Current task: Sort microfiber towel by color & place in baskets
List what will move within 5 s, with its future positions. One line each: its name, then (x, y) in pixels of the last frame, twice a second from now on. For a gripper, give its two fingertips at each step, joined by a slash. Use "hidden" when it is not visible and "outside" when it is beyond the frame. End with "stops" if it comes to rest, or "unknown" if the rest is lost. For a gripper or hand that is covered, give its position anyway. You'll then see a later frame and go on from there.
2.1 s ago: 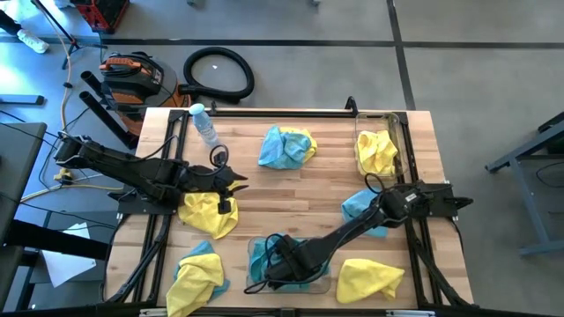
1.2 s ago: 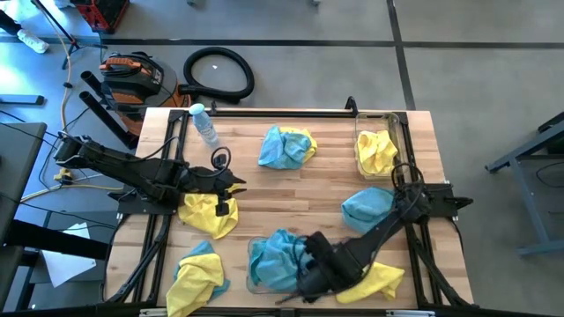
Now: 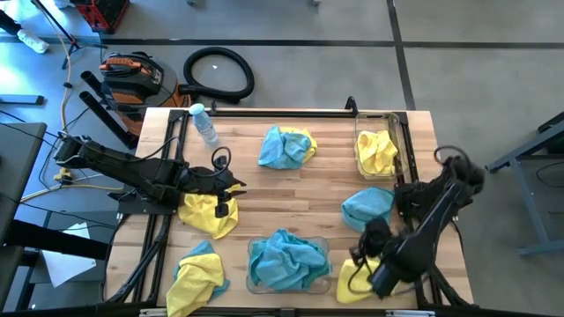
yellow microfiber towel: (209, 212) (209, 212) (209, 212) (209, 213) (228, 194) (247, 175) (262, 165) (266, 167) (271, 161) (291, 144) (350, 132)
robot's left gripper: (246, 186)/(246, 191) (233, 180)/(235, 185) (207, 187)/(211, 192) (204, 197)/(211, 205) (215, 200)/(215, 200) (243, 171)/(243, 171) (252, 160)/(252, 160) (265, 161)/(265, 161) (270, 158)/(270, 160) (246, 142)/(249, 150) (233, 159)/(234, 166)
robot's right gripper: (366, 237)/(370, 235) (356, 204)/(360, 203) (350, 203)/(353, 200) (350, 203)/(353, 201) (348, 197)/(351, 195) (330, 178)/(335, 172) (287, 174)/(291, 157) (268, 172)/(271, 155) (264, 167)/(266, 159) (289, 143)/(290, 142) (359, 126)/(360, 126)

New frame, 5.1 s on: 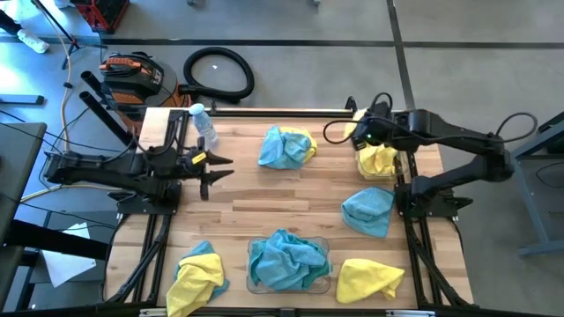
yellow microfiber towel: (364, 129) (375, 144) (375, 146) (375, 144) stops
robot's left gripper: (233, 162)/(234, 170) (233, 167)/(234, 174) (233, 167)/(234, 175) (233, 167)/(234, 175) (233, 167)/(234, 175) (233, 167)/(234, 175) (233, 167)/(234, 174) (232, 163)/(234, 171) (236, 177)/(237, 184) (218, 215)/(220, 221) (197, 246)/(200, 251)
robot's right gripper: (369, 127)/(370, 127) (379, 140)/(380, 140) (372, 150)/(376, 149) (376, 146)/(386, 144) (389, 134)/(400, 133) (367, 143)/(377, 141) (364, 146)/(373, 145) (373, 141)/(383, 141) (373, 143)/(382, 142) (370, 146)/(379, 144) (369, 146)/(378, 144)

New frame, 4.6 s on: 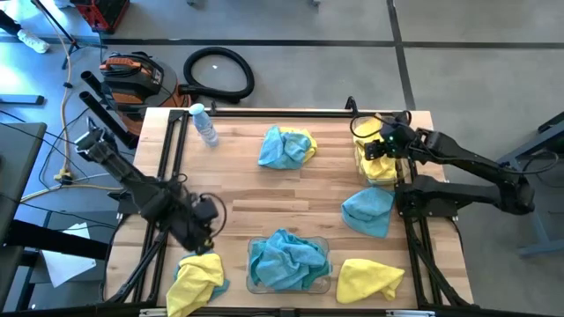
yellow microfiber towel: (194, 284) (194, 284) (194, 284) (195, 277) (217, 229) (249, 191) (262, 177) (275, 167) (312, 158) (360, 146) (377, 145)
robot's left gripper: (212, 224)/(215, 230) (196, 247)/(200, 252) (193, 260)/(197, 265) (193, 249)/(193, 249) (217, 198)/(217, 198) (248, 171)/(248, 171) (264, 162)/(264, 162) (260, 158)/(260, 159) (247, 164)/(249, 171) (248, 184)/(249, 191) (249, 194)/(250, 201)
robot's right gripper: (370, 146)/(379, 144) (369, 146)/(378, 144) (369, 146)/(378, 143) (364, 143)/(373, 140) (325, 149)/(330, 142) (280, 170)/(281, 159) (253, 176)/(255, 162) (266, 172)/(266, 171) (318, 137)/(318, 137) (384, 116)/(384, 116) (380, 140)/(380, 140)

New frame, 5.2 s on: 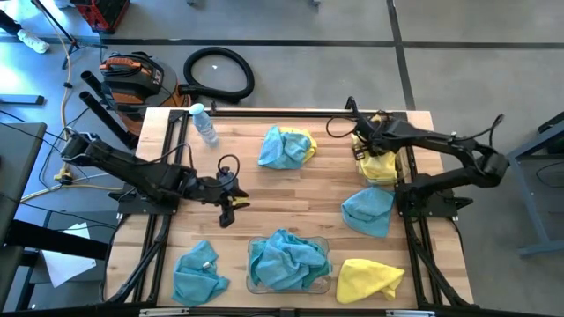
robot's left gripper: (249, 197)/(250, 204) (248, 199)/(249, 206) (245, 200)/(246, 208) (245, 200)/(246, 208) (245, 200)/(246, 208) (245, 200)/(246, 207) (245, 200)/(246, 207) (245, 200)/(246, 207) (245, 199)/(246, 206) (249, 185)/(251, 192) (264, 179)/(266, 185)
robot's right gripper: (373, 149)/(373, 149) (368, 154)/(371, 153) (380, 143)/(387, 142) (378, 136)/(385, 135) (369, 153)/(371, 153) (366, 145)/(371, 145) (365, 133)/(372, 132) (366, 148)/(366, 148) (370, 138)/(370, 138) (372, 146)/(372, 146) (388, 140)/(388, 140)

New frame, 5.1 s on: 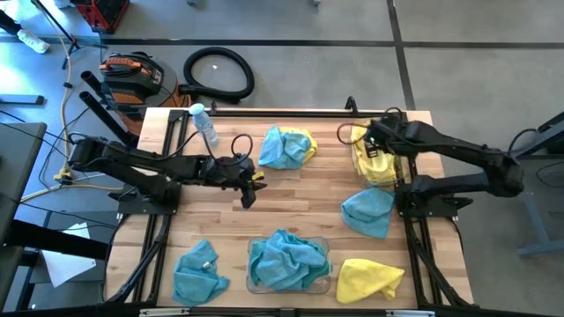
blue microfiber towel: (284, 149) (284, 149) (284, 149) (284, 149) (284, 149) (284, 149) (284, 149) (284, 149) (283, 149) (271, 163) (261, 199)
robot's left gripper: (264, 179)/(266, 185) (264, 182)/(266, 188) (264, 182)/(266, 188) (264, 176)/(266, 182) (264, 170)/(266, 176) (264, 158)/(267, 164) (274, 149)/(277, 154) (277, 153)/(277, 153) (279, 141)/(279, 141) (266, 148)/(266, 148) (258, 177)/(258, 177)
robot's right gripper: (388, 141)/(388, 141) (370, 150)/(370, 150) (373, 146)/(379, 143) (370, 154)/(375, 152) (348, 163)/(349, 162) (339, 171)/(339, 171) (336, 173)/(336, 173) stops

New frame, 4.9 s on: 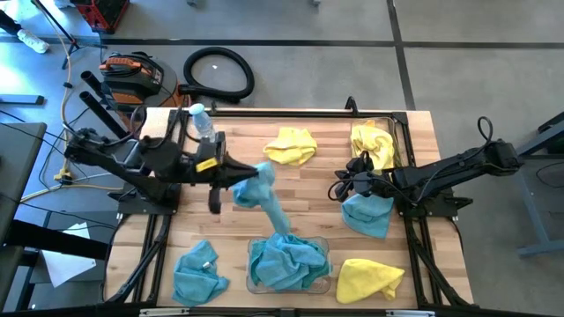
blue microfiber towel: (261, 193) (263, 223) (278, 251) (285, 258) (288, 261) stops
robot's left gripper: (259, 170)/(259, 170) (254, 211)/(254, 211) (283, 241)/(283, 241) (297, 236)/(297, 236) (293, 255)/(293, 255) (292, 260)/(292, 261) (294, 252)/(293, 259) (292, 246)/(291, 252) (280, 222)/(279, 229) (253, 204)/(252, 210) (245, 200)/(245, 205)

